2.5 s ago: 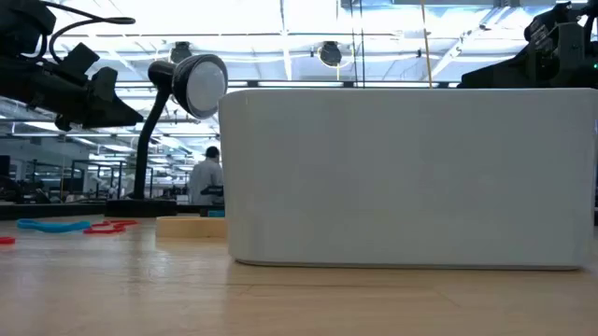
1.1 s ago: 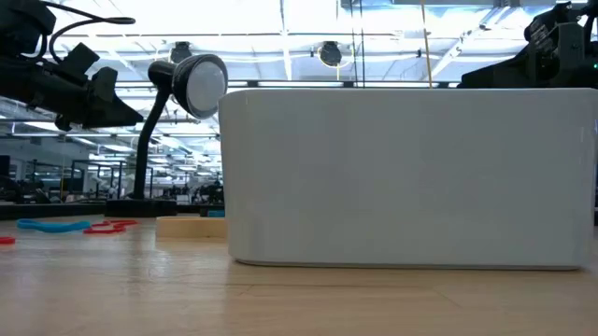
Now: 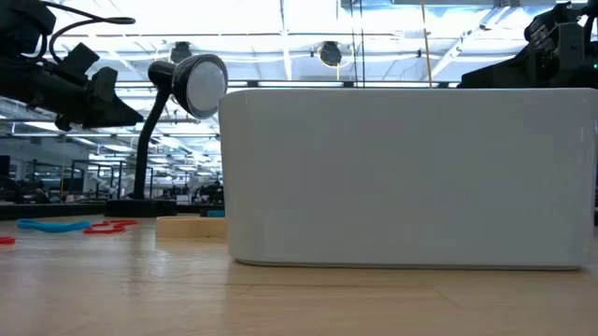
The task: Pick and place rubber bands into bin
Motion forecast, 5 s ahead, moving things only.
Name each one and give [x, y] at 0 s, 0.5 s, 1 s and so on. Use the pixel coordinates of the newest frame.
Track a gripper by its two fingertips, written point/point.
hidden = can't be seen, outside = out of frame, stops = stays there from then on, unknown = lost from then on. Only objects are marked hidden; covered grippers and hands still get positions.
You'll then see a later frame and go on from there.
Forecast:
robot's left gripper: [137, 123]/[143, 120] [137, 123]/[143, 120] [137, 123]/[143, 120] [137, 123]/[143, 121] [138, 123]/[144, 120] [139, 123]/[145, 119] [150, 118]/[150, 111] [159, 78]/[155, 69] [187, 92]/[181, 82] [215, 124]/[207, 116] [188, 220]/[179, 217]

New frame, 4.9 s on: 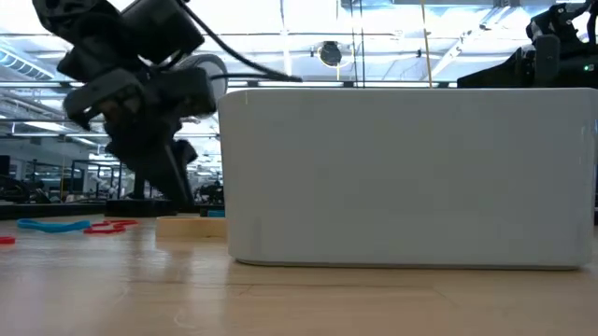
robot's left gripper: [191, 210]/[183, 206] [193, 229]/[186, 227] [202, 225]/[197, 225] [200, 230]/[195, 229] [201, 239]/[199, 239] [205, 236]/[205, 236] [205, 236]/[204, 236] [205, 236]/[205, 236] [210, 234]/[208, 234] [210, 233]/[209, 233] [217, 227]/[216, 227]

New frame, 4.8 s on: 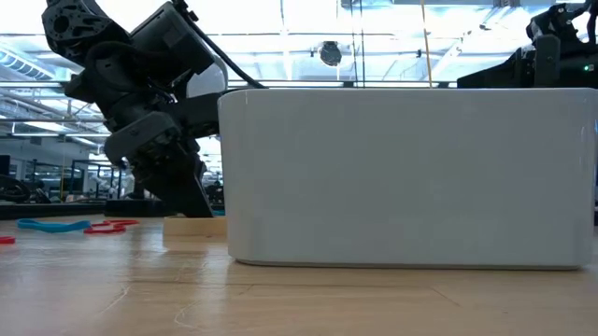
tan rubber band: [204, 226] [203, 225] [207, 156] [216, 76] [252, 34] [312, 47] [336, 49] hidden hidden hidden hidden
robot's left gripper: [211, 232]/[210, 232] [218, 224]/[217, 224] [231, 129]/[231, 128] outside outside outside [333, 32]/[331, 30] [338, 113]/[335, 111] [337, 148]/[336, 146] [338, 147]/[336, 144] [344, 151]/[343, 150]

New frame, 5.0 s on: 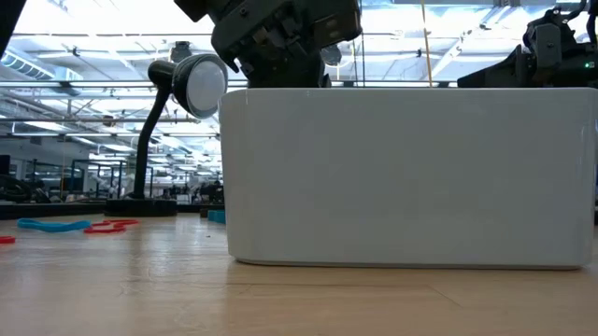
robot's left gripper: [344, 151]/[343, 150] [340, 152]/[334, 150] [275, 89]/[266, 76] [149, 91]/[107, 78] [96, 129]/[26, 117] [44, 215]/outside [19, 240]/outside [38, 242]/outside [43, 239]/outside [38, 242]/outside [5, 279]/outside

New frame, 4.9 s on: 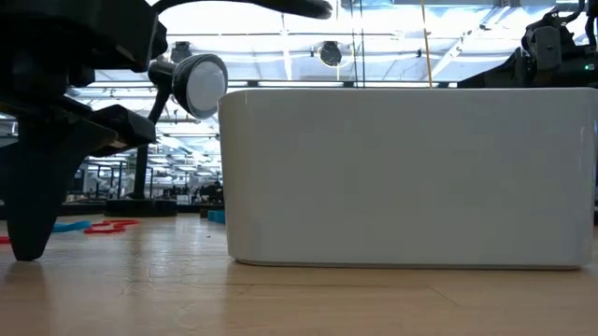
black rubber band: hidden hidden hidden [103, 9] hidden [340, 58] [385, 103] hidden hidden hidden hidden
robot's left gripper: [12, 276]/outside outside [60, 198]/[58, 198] outside outside outside [383, 107]/[383, 106] [388, 131]/[387, 129] [387, 131]/[387, 129] [338, 30]/[335, 24] [215, 18]/[204, 10]

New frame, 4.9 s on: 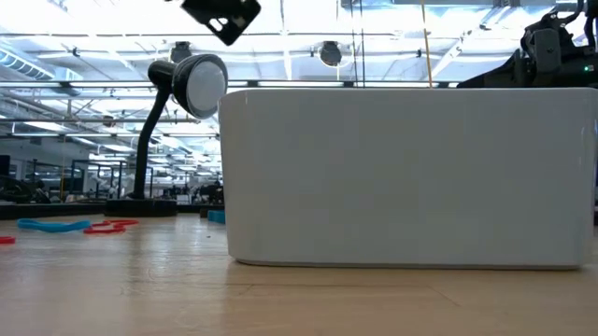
robot's left gripper: [240, 12]/[231, 3] [127, 6]/outside outside [171, 48]/[118, 19] [102, 93]/[3, 66] [47, 206]/outside [19, 272]/outside [22, 271]/outside outside outside outside

